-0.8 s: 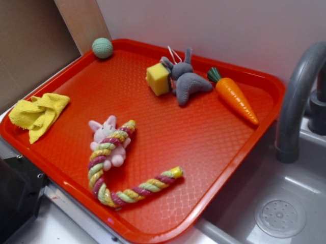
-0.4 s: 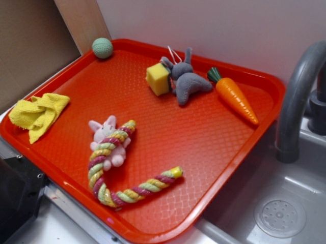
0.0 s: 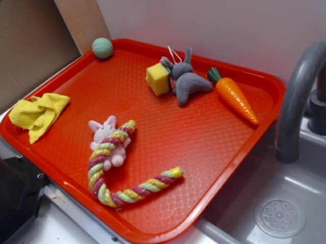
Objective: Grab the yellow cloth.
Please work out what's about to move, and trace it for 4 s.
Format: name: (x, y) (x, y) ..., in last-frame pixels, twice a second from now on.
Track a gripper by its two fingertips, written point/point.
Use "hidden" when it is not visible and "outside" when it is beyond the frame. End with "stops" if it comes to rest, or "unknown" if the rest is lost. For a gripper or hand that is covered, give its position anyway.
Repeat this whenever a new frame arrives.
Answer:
yellow cloth: (39, 114) (39, 114) (39, 114) (39, 114) (39, 114) (38, 113) (37, 110) (37, 81) (30, 41)
robot's right gripper: outside outside outside (17, 79)/(21, 93) (35, 99)/(38, 117) (40, 109)/(42, 129) (40, 111)/(40, 120) (30, 95)/(31, 101) (39, 26)/(43, 29)

